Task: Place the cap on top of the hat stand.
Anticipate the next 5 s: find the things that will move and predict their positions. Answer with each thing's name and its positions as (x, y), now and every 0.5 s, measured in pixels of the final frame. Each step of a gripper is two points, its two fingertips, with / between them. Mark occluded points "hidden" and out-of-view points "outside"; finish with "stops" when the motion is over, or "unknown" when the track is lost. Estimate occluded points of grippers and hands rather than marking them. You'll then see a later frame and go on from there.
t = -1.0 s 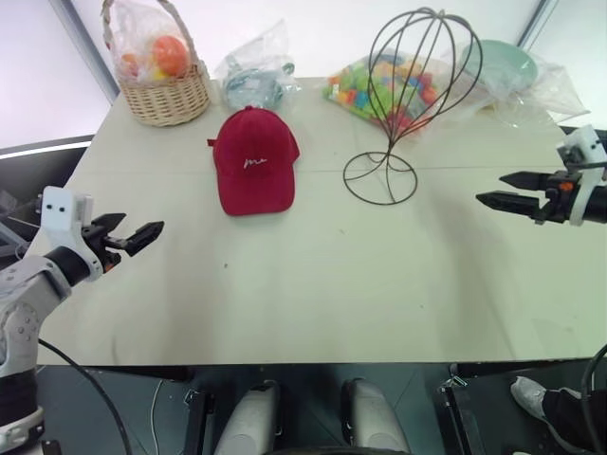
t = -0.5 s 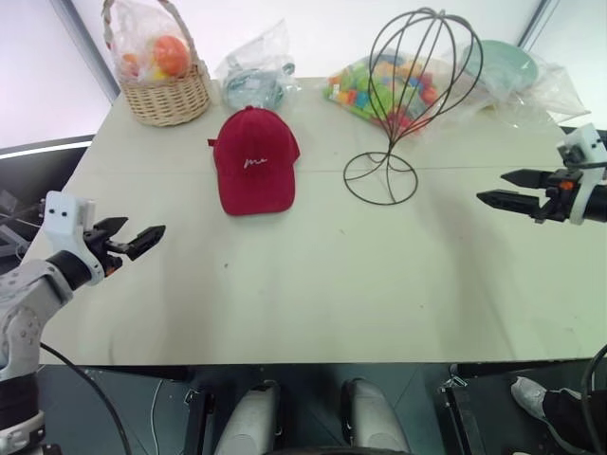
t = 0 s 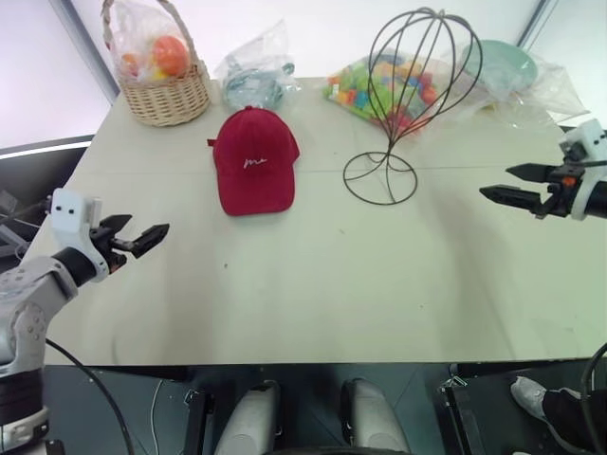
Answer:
red baseball cap: (254, 161) (254, 161) (254, 161) (258, 160) (262, 159) (264, 148) (290, 78) (367, 4) (426, 15) (430, 45) (434, 76)
left gripper: (132, 216)/(170, 225) (130, 210)/(169, 223) (196, 183)/(221, 225) (224, 183)/(241, 219) (251, 178)/(263, 209) (253, 172)/(257, 185) (274, 98)/(275, 107) (348, 14)/(350, 27) (410, 30)/(411, 42) (414, 74)/(416, 83) (419, 117)/(420, 123)
right gripper: (506, 170)/(479, 190) (471, 150)/(452, 174) (461, 156)/(444, 181) (456, 159)/(440, 184) (456, 162)/(438, 187) (460, 159)/(440, 183) (494, 140)/(469, 163) (547, 119)/(518, 139) (564, 118)/(533, 138) (565, 121)/(533, 140) (566, 123)/(533, 141)

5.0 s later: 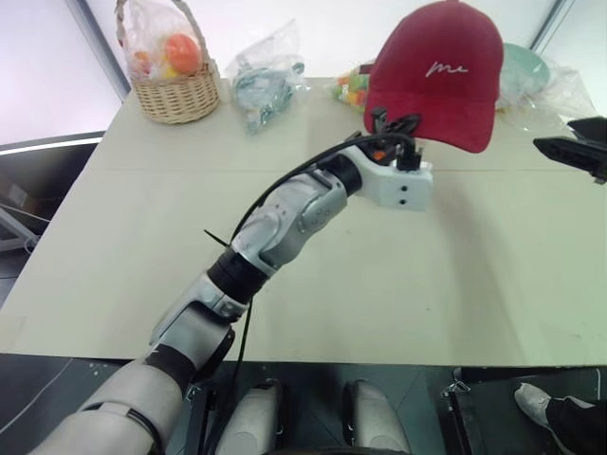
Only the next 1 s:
red baseball cap: (434, 76) (432, 90) (429, 94)
left gripper: (419, 117)/(420, 123) (411, 113)/(423, 151) (409, 138)/(417, 171)

